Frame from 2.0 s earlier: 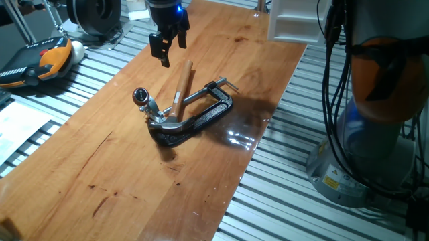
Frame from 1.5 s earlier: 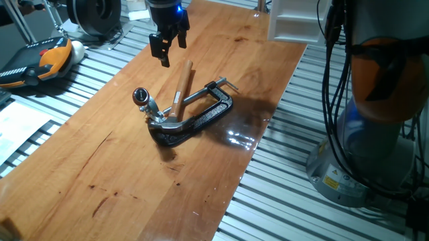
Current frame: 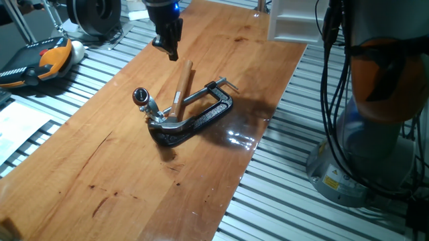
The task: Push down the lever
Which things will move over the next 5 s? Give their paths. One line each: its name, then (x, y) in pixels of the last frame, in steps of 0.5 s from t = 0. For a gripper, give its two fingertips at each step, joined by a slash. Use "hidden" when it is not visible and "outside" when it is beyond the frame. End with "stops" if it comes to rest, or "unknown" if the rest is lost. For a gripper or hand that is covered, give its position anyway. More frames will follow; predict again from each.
gripper: (173, 59)/(173, 59) (172, 61)/(172, 61) (169, 69)/(169, 69) (166, 73)/(166, 73) (162, 80)/(162, 80) (161, 86)/(161, 86) (161, 93)/(161, 93) (157, 98)/(157, 98) (154, 99)/(154, 99) stops

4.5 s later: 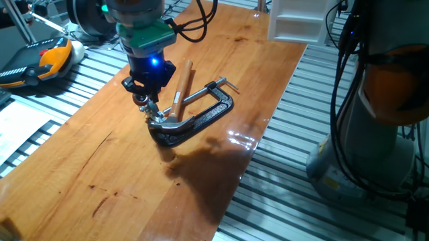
gripper: (154, 98)/(154, 98) (153, 97)/(153, 97) (151, 97)/(151, 97) (151, 98)/(151, 98) (151, 98)/(151, 98) (151, 98)/(151, 98) (150, 102)/(150, 102) (143, 106)/(143, 106) (142, 106)/(142, 106) (140, 106)/(140, 106) (139, 102)/(139, 102)

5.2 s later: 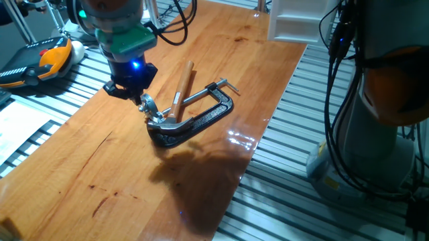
metal lever with wooden handle: (141, 102) (140, 100) (138, 97) (136, 95) (134, 93) (133, 92) stops
gripper: (137, 101)/(137, 101) (133, 95)/(133, 95) (131, 88)/(131, 88) (126, 81)/(126, 81) (124, 76)/(124, 76) (122, 73)/(122, 73) (115, 77)/(115, 77) (113, 74)/(113, 74) (113, 72)/(113, 72) stops

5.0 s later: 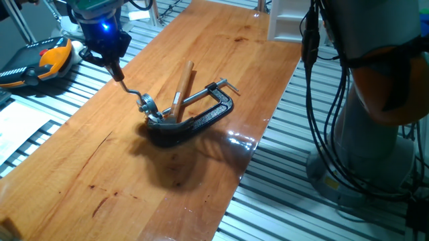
gripper: (114, 71)/(114, 71) (114, 71)/(114, 71) (114, 71)/(114, 71) (114, 71)/(114, 71) (113, 71)/(113, 71) (113, 64)/(113, 64) (112, 63)/(112, 63) (111, 62)/(111, 62) (109, 61)/(109, 61) stops

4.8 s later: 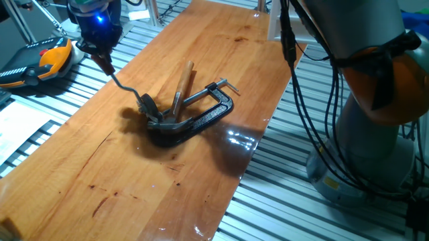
gripper: (107, 60)/(107, 60) (106, 62)/(106, 62) (106, 63)/(106, 63) (106, 64)/(106, 64) (106, 64)/(106, 64) (105, 67)/(105, 67) (105, 70)/(105, 70) (106, 73)/(106, 73) stops

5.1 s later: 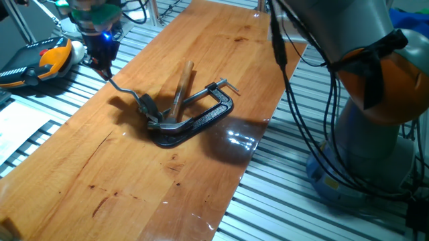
metal lever with wooden handle: (125, 89) (125, 89) (125, 90) (125, 91) (125, 92) (125, 94) (125, 95) (126, 96) stops
gripper: (106, 74)/(106, 74) (106, 73)/(106, 73) (106, 74)/(106, 74) (105, 75)/(105, 75) (105, 79)/(105, 79) (105, 81)/(105, 81) (105, 83)/(105, 83) (106, 85)/(106, 85) (106, 86)/(106, 86) (106, 89)/(106, 89) (107, 92)/(107, 92)

